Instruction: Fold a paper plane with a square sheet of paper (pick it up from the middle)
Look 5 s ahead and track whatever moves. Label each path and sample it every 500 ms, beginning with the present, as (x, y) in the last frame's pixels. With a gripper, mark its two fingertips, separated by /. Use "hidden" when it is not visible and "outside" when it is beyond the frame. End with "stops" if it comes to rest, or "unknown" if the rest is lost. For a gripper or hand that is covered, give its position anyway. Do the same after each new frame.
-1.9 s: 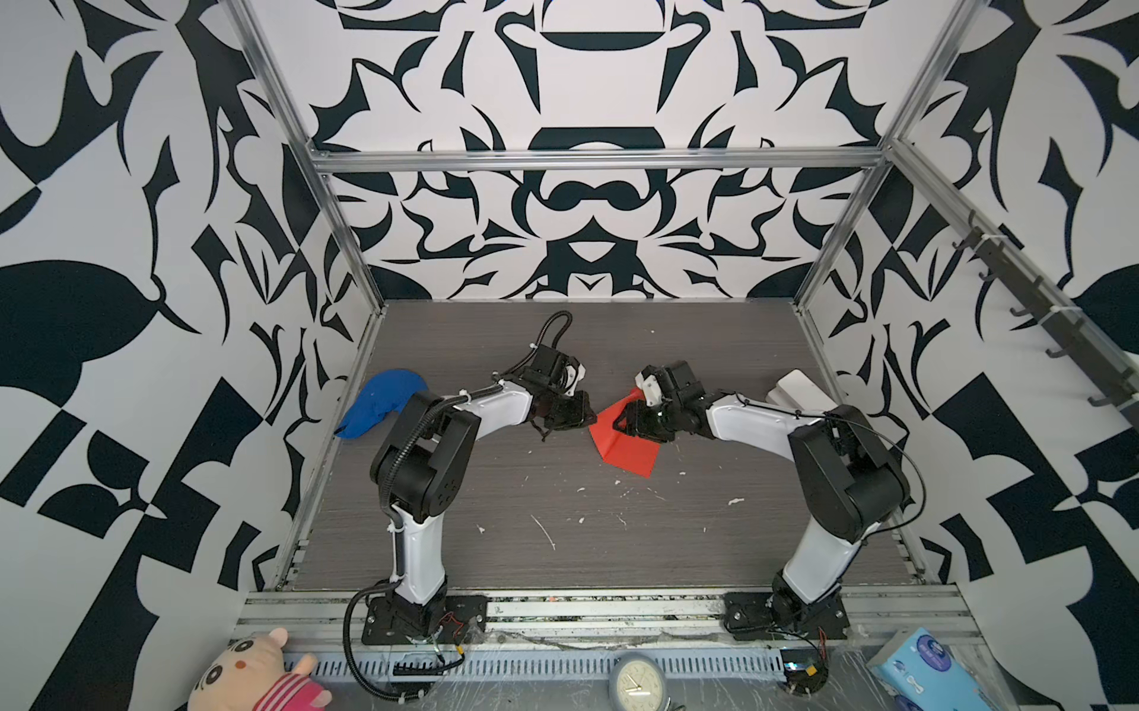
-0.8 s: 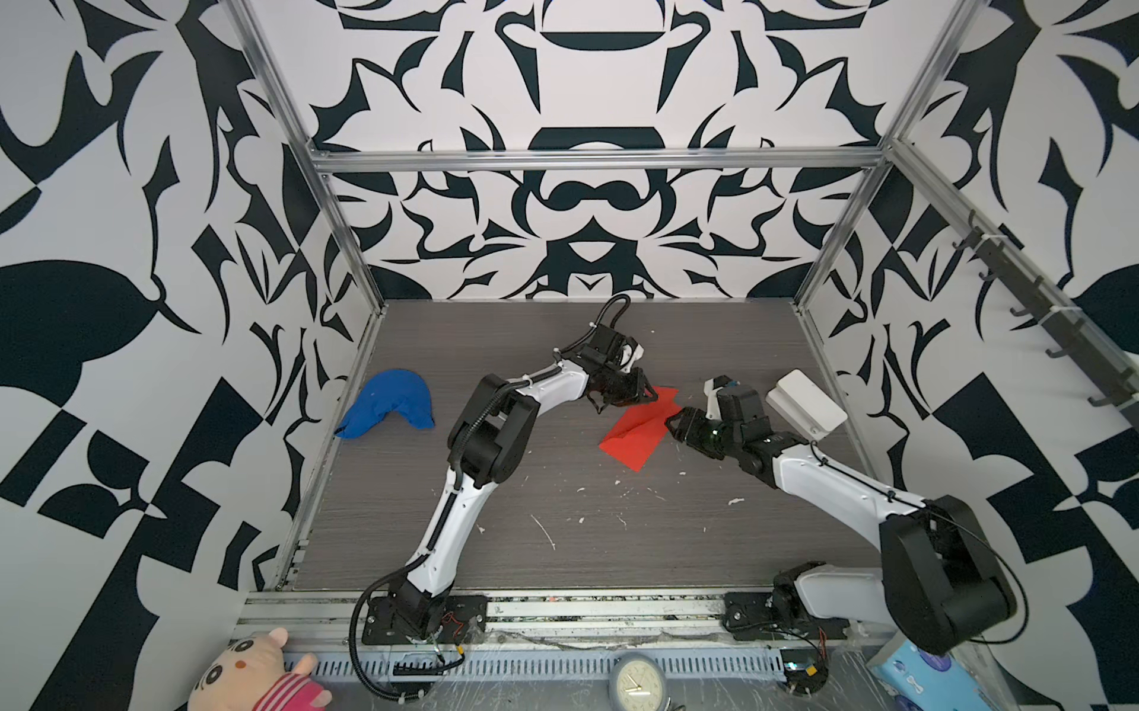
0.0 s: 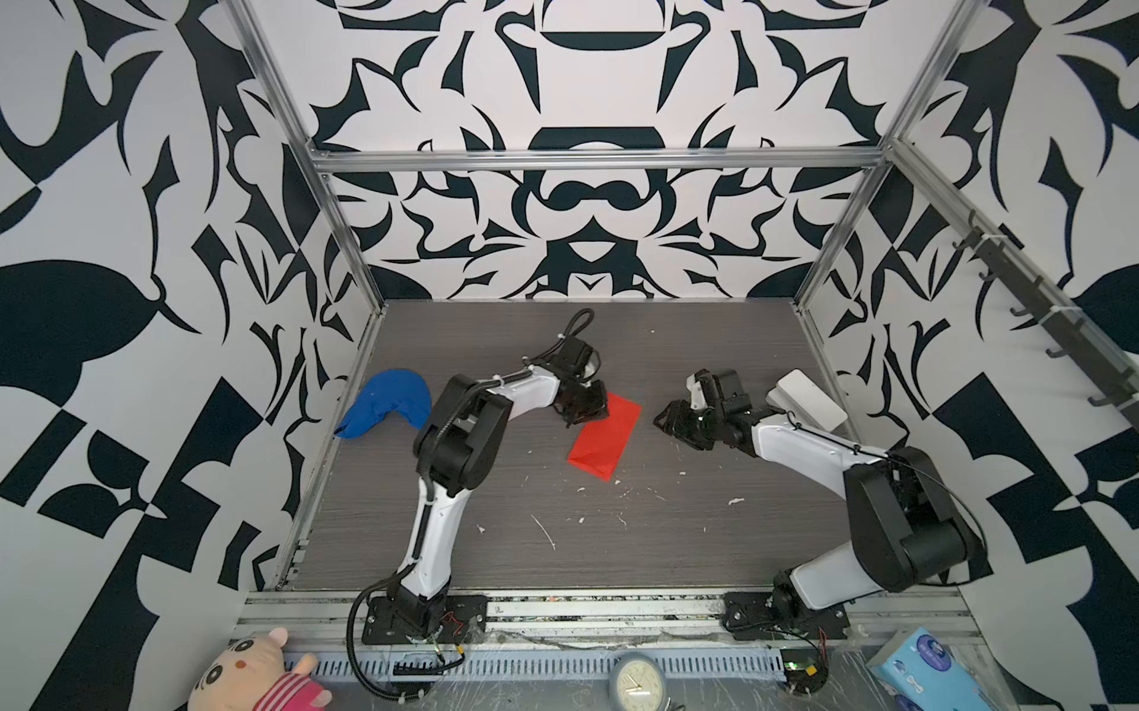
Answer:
red sheet of paper: (605, 435) (563, 448) (546, 453) (557, 439) (561, 431) stops
robot's left gripper: (605, 415)/(607, 414) (535, 429)/(545, 421) (536, 462)/(547, 453) (553, 460)/(559, 453) (562, 436)/(568, 426) (540, 424)/(546, 416) stops
robot's right gripper: (654, 422)/(671, 431) (601, 437)/(618, 441) (598, 442)/(615, 446) (604, 442)/(620, 447) (597, 442)/(611, 449) (583, 445)/(597, 453) (577, 442)/(586, 448) (579, 444)/(579, 444) (563, 437)/(563, 437) (558, 432)/(558, 432) (555, 432)/(555, 432)

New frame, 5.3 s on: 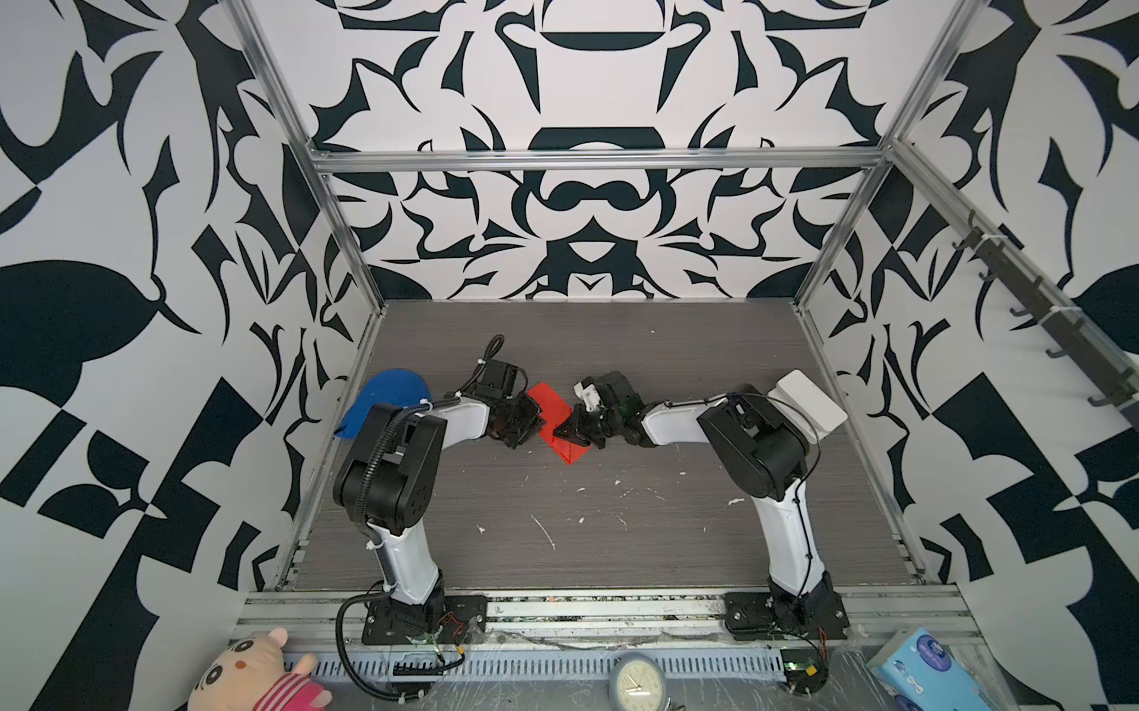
robot's right gripper: (554, 434)/(554, 434) (551, 432)/(551, 432) (552, 433)/(552, 433) (553, 433)/(553, 433) (551, 432)/(554, 433) (554, 434)/(554, 434) (554, 434)/(554, 434) (564, 452)/(564, 452) (577, 463)/(577, 463) (558, 433)/(558, 433) (585, 445)/(585, 445)

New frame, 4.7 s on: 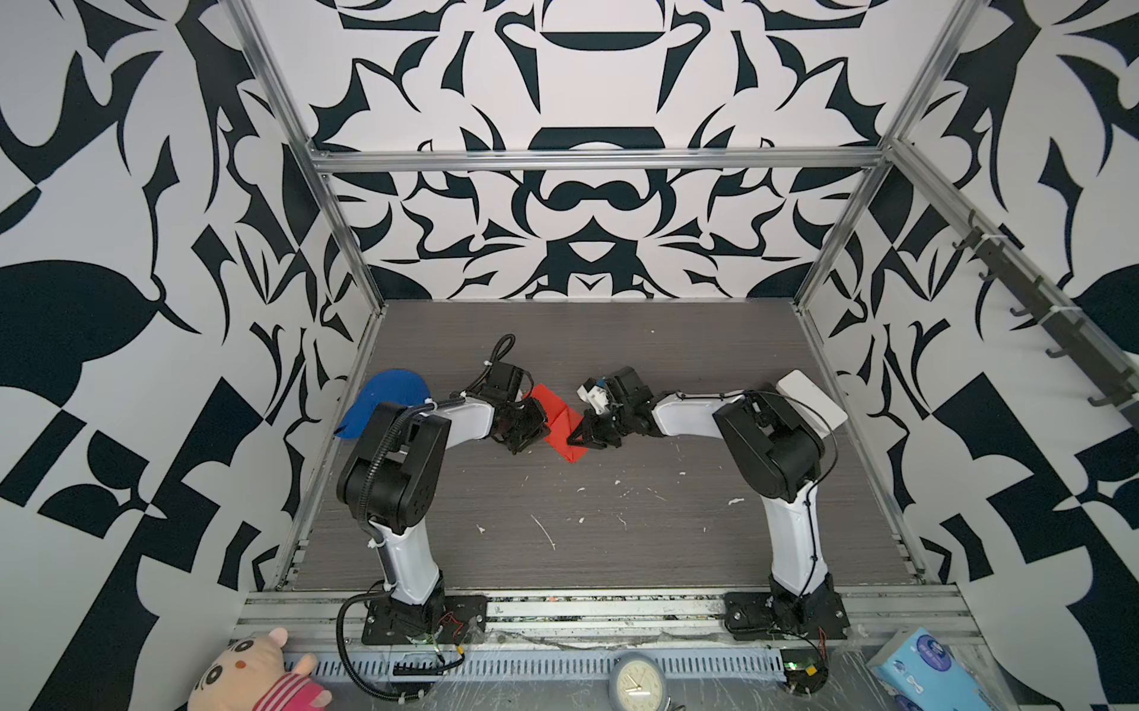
robot's left gripper: (549, 433)/(549, 433) (548, 433)/(548, 433) (548, 433)/(548, 433) (548, 433)/(548, 433) (548, 433)/(548, 433) (548, 433)/(548, 433) (548, 433)/(548, 433) (548, 433)/(548, 433) (548, 433)/(548, 433) (549, 433)/(549, 433) (545, 418)/(554, 411)
robot's right gripper: (569, 441)/(569, 441) (570, 425)/(570, 425) (562, 431)/(562, 431) (567, 423)/(567, 423) (564, 419)/(564, 419) (579, 412)/(579, 412) (566, 450)/(566, 450) (577, 458)/(577, 458) (565, 423)/(565, 423) (574, 404)/(574, 404) (574, 413)/(583, 415)

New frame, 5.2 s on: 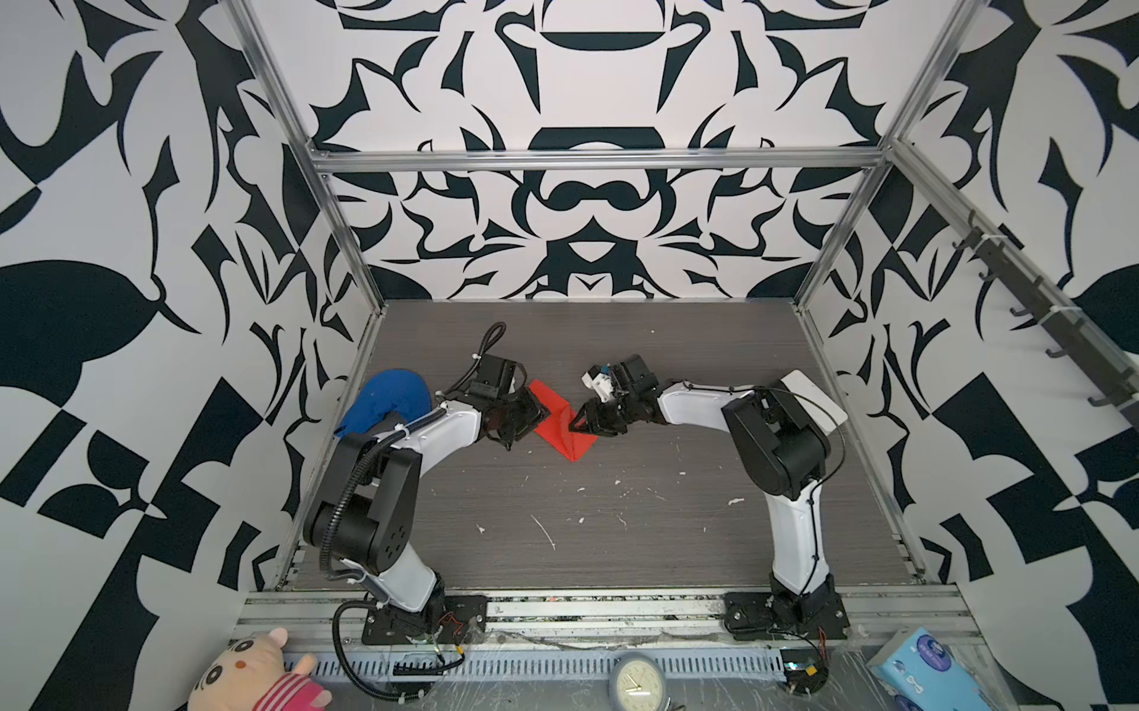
red sheet of paper: (559, 419) (554, 421) (551, 423) (548, 421) (549, 422) (550, 423) (555, 429) (569, 419) (574, 402) (571, 388) (564, 381)
robot's left gripper: (538, 423)/(549, 413) (538, 434)/(543, 429) (542, 435)/(542, 435) (539, 426)/(541, 423) (540, 426)/(555, 414) (549, 426)/(549, 426) (552, 426)/(552, 426) (566, 415)/(566, 415) (577, 406)/(577, 406) stops
robot's right gripper: (570, 427)/(580, 429) (562, 430)/(568, 431) (556, 433)/(562, 434) (556, 427)/(563, 428) (556, 426)/(566, 427) (555, 426)/(565, 427) (553, 421)/(560, 422) (575, 390)/(581, 394) (580, 392)/(585, 396) (578, 384)/(578, 387) (578, 387)/(579, 388)

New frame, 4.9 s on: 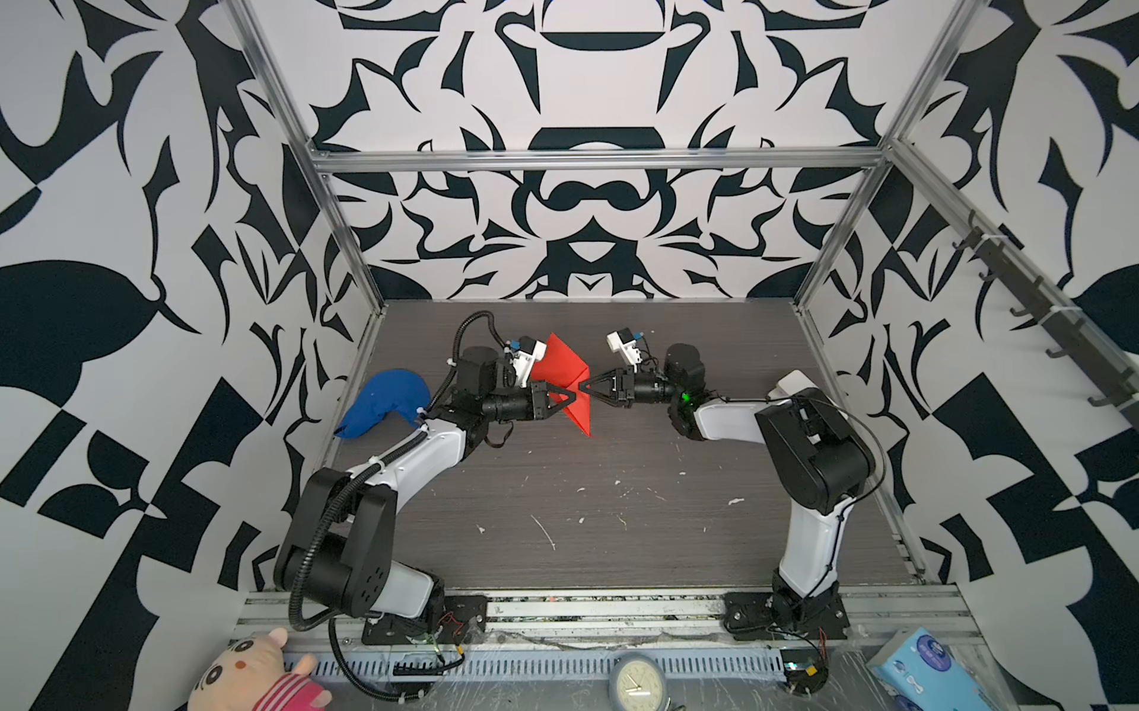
red sheet of paper: (564, 380) (564, 382) (569, 386) (571, 373) (564, 366) (564, 362) (549, 370) (519, 389) (528, 428) (538, 429) (545, 420)
robot's left gripper: (574, 397)/(574, 397) (573, 399)/(573, 399) (571, 402)/(571, 402) (545, 401)/(564, 387) (570, 395)/(581, 379) (575, 382)/(576, 379) (554, 385)/(554, 385) (515, 407)/(515, 407) (538, 422)/(550, 425) (544, 411)/(578, 395) (494, 445)/(521, 415)
robot's right gripper: (578, 387)/(579, 388) (578, 387)/(579, 389) (580, 390)/(580, 391) (583, 381)/(583, 381) (577, 370)/(577, 370) (577, 369)/(577, 369) (603, 361)/(610, 368) (653, 377)/(670, 382) (666, 389)/(683, 394) (638, 402)/(655, 405) (551, 425)/(560, 425)

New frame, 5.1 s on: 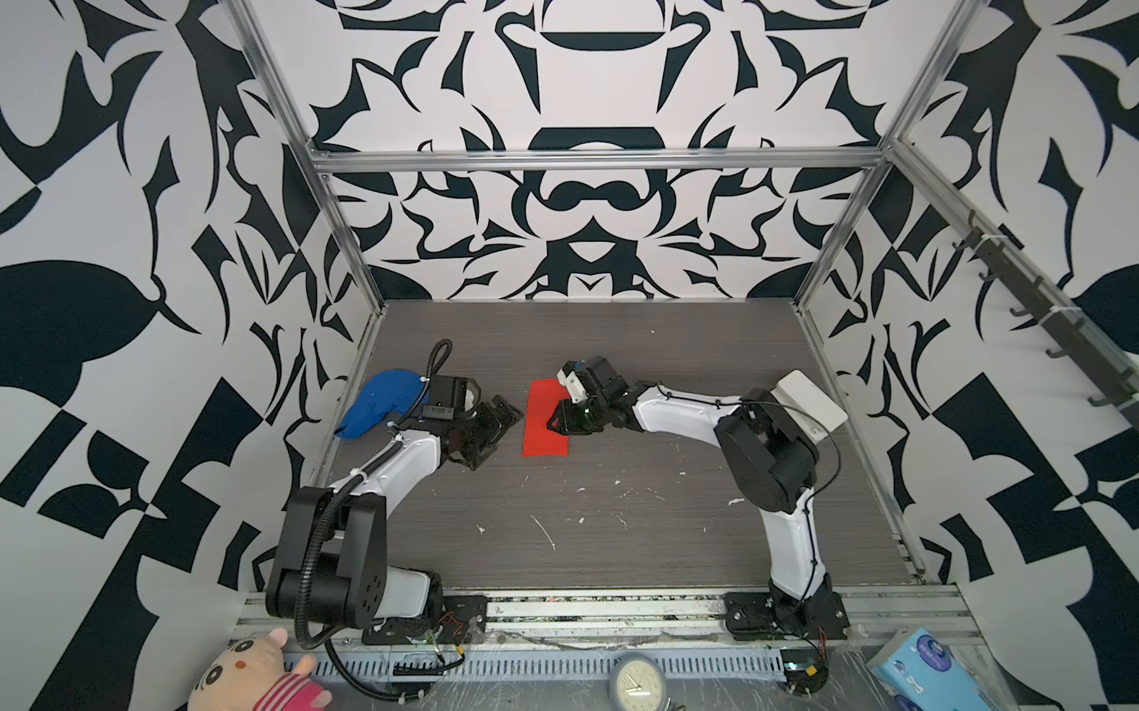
robot's left gripper: (497, 446)/(522, 415) (512, 451)/(531, 424) (528, 443)/(542, 425) (544, 434)/(547, 430) (541, 440)/(541, 440) (547, 438)/(548, 437) (559, 423)/(561, 419) stops

